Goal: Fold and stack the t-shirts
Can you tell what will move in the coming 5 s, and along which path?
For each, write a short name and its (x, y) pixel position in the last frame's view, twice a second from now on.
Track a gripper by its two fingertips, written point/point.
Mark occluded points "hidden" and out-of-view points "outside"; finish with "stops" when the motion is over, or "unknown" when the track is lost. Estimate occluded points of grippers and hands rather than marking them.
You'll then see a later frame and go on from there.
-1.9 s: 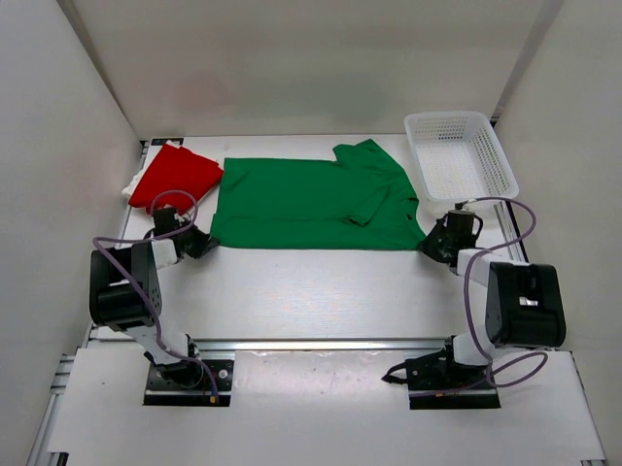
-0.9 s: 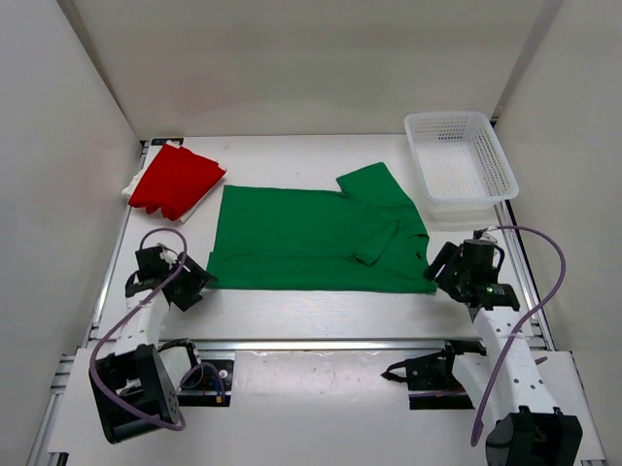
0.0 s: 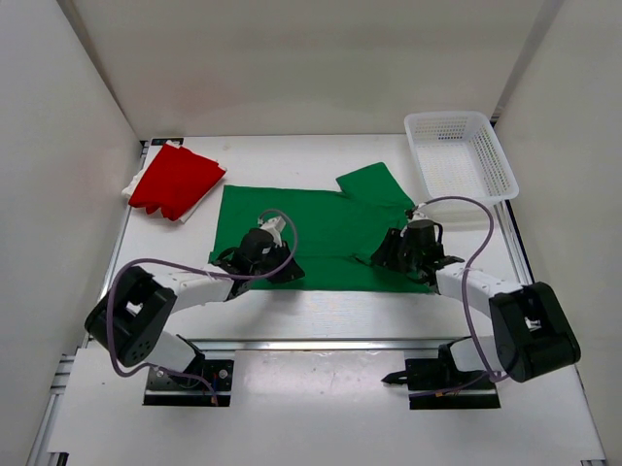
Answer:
green t-shirt: (322, 237) (322, 237) (322, 237) (322, 237) (321, 245) (321, 254) stops
robot's left gripper: (302, 273)/(304, 272) (296, 279)/(298, 279) (289, 272)/(291, 271) (285, 272)/(287, 271) (259, 286)/(261, 285) (250, 231)/(260, 226) (214, 212)/(223, 204) (216, 205)/(224, 199) (219, 204)/(219, 203) stops
robot's right gripper: (372, 257)/(380, 260) (369, 258)/(373, 260) (359, 230)/(359, 230) (367, 241)/(368, 241) (391, 284)/(391, 284) (379, 260)/(379, 260) (366, 285)/(366, 285) (369, 281)/(369, 281) (368, 207)/(374, 208) (374, 172)/(383, 173) (370, 170)/(378, 169)

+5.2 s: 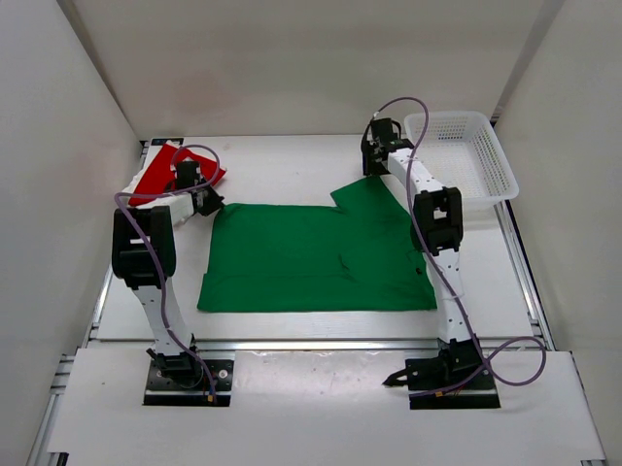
green t-shirt: (321, 254) (321, 254) (321, 255) (318, 262) (319, 274) (318, 275) (318, 276) (318, 276) (318, 276) (311, 258) (304, 237)
robot's left gripper: (221, 204)/(221, 204) (221, 204)/(222, 204) (217, 200)/(218, 200) (204, 209)/(204, 208) (201, 255)/(202, 254) (208, 240)/(213, 236) (262, 257)/(266, 256) (264, 255)/(267, 254) (267, 250)/(269, 249) (274, 255)/(277, 253) (291, 251)/(296, 250)
robot's right gripper: (369, 172)/(378, 171) (374, 173)/(374, 173) (385, 184)/(385, 184) (403, 222)/(403, 222) (411, 272)/(411, 272) (395, 270)/(397, 270) (357, 253)/(367, 252) (361, 264)/(361, 264) (341, 290)/(347, 289) (374, 259)/(374, 259) (336, 178)/(336, 178)

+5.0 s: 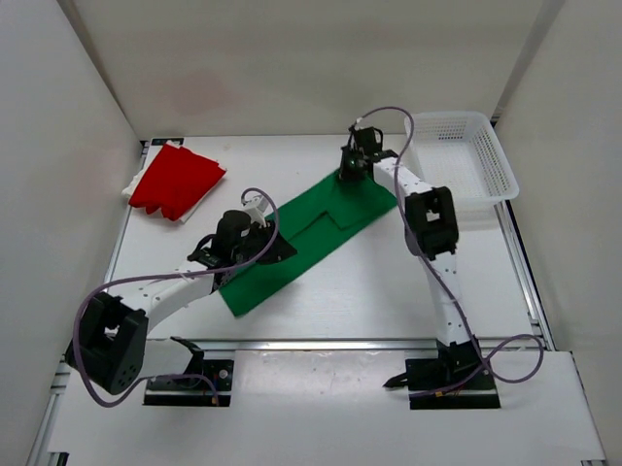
green t-shirt: (303, 236) (306, 226) (307, 225) (319, 231) (350, 243) (351, 243) (349, 243) (346, 225) (346, 213) (346, 213) (342, 218)
robot's left gripper: (291, 251)/(296, 250) (271, 258)/(271, 258) (266, 257)/(266, 257) (269, 261)/(271, 261) (291, 309)/(306, 313) (311, 318)/(320, 321) (309, 326)/(310, 326) (312, 241)/(313, 241) (313, 205)/(315, 205) (305, 216)/(314, 213) (314, 264)/(320, 263)
robot's right gripper: (336, 178)/(336, 178) (329, 176)/(332, 175) (290, 272)/(301, 270) (349, 273)/(349, 273) (376, 303)/(390, 305) (393, 324)/(402, 327) (383, 331)/(383, 331) (391, 260)/(391, 260) (388, 216)/(388, 216) (381, 209)/(383, 210) (346, 231)/(346, 231)

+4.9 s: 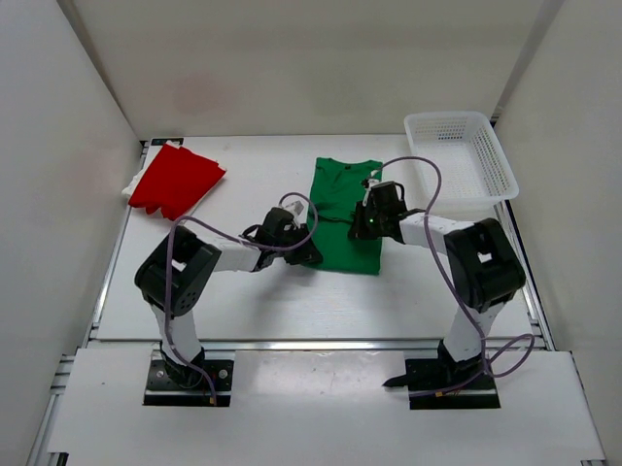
green t-shirt: (344, 216) (337, 225) (336, 226) (335, 229) (323, 241) (323, 218) (320, 210) (318, 214) (314, 219) (313, 220) (315, 177)
robot's left gripper: (317, 259)/(323, 258) (308, 270)/(318, 268) (282, 270)/(301, 265) (299, 272)/(299, 272) (283, 280)/(283, 280) (285, 193)/(285, 193) (270, 186)/(280, 177) (301, 237)/(308, 231) (268, 232)/(286, 219) (284, 222)/(296, 216) (300, 159)/(301, 159)
robot's right gripper: (349, 234)/(349, 234) (344, 198)/(344, 198) (369, 268)/(379, 269) (366, 278)/(366, 278) (363, 288)/(363, 288) (357, 192)/(357, 192) (349, 176)/(356, 178) (338, 224)/(338, 224) (330, 215)/(340, 217) (339, 221)/(350, 222) (357, 242)/(366, 242)

